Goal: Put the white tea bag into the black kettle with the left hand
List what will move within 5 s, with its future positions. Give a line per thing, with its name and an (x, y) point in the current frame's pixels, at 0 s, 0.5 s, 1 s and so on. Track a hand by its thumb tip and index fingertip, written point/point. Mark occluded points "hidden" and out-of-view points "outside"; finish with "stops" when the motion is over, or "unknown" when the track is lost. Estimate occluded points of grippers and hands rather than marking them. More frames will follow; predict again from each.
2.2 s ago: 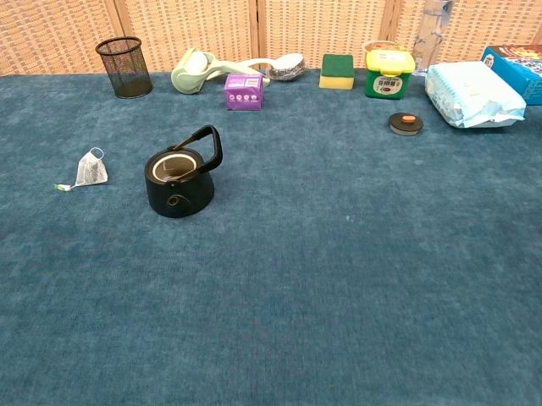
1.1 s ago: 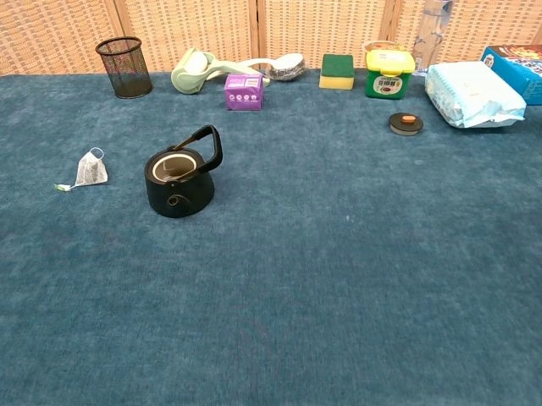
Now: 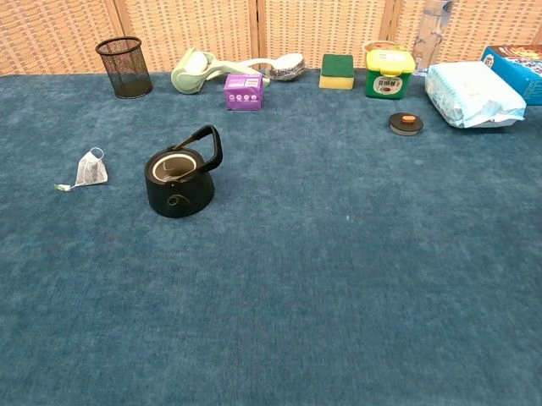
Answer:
white tea bag: (91, 171) (91, 171) (91, 171) (91, 171) (91, 171) (91, 171) (91, 171) (91, 171) (91, 171) (89, 170) (113, 164)
left robot hand: outside (0, 151)/(3, 140) (18, 161)/(23, 152) (42, 178)/(48, 170) (56, 186)/(61, 178) (61, 188)/(64, 182) (63, 188)/(62, 184) (65, 188)/(63, 184) (66, 177)/(64, 173) (65, 131)/(62, 127) (70, 60)/(67, 57)

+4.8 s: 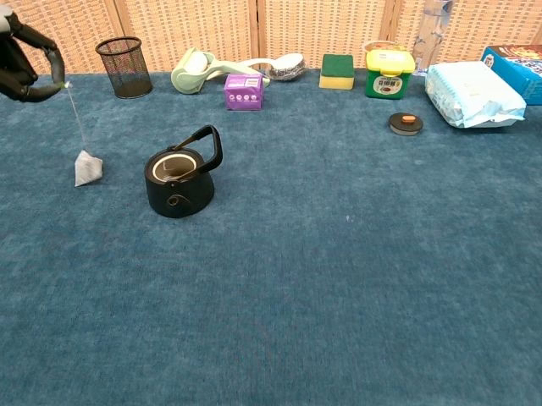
white tea bag: (87, 168) (143, 149) (167, 140) (163, 161) (167, 167) stops
left robot hand: (63, 85)/(59, 82) (89, 36)/(87, 32) (115, 29)/(114, 24) (121, 53)/(121, 48) (132, 85)/(131, 80) (105, 117)/(105, 112) (63, 163)/(73, 152) (52, 151)/(80, 150) (57, 133)/(111, 146) (85, 145)/(141, 148) (116, 158)/(165, 162)

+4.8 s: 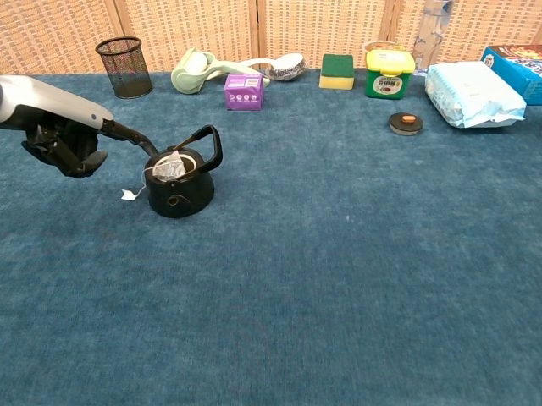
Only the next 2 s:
white tea bag: (169, 167) (173, 173) (174, 177) stops
left robot hand: (107, 153)/(158, 157) (129, 165)/(174, 170) (119, 133)/(169, 132) (112, 107)/(164, 101) outside

